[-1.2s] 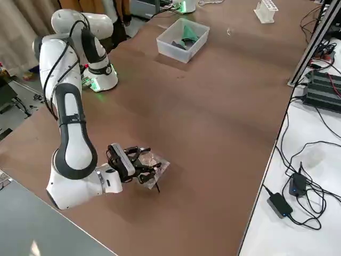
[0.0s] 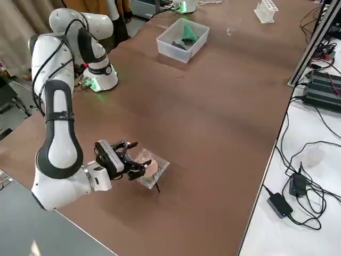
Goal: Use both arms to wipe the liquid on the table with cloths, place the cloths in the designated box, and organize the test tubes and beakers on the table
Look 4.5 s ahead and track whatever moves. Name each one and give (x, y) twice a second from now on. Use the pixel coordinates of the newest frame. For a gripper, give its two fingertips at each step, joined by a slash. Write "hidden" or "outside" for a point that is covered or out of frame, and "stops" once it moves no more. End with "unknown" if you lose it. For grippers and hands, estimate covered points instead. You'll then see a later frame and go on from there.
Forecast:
black two-finger robot gripper: (137, 143)/(151, 161) (151, 129)/(166, 147) (164, 115)/(181, 132) (185, 90)/(199, 101) (211, 57)/(218, 58) (221, 62)/(221, 65) (222, 49)/(214, 58) (217, 38)/(205, 52) (214, 43)/(201, 58) (210, 49)/(196, 64)

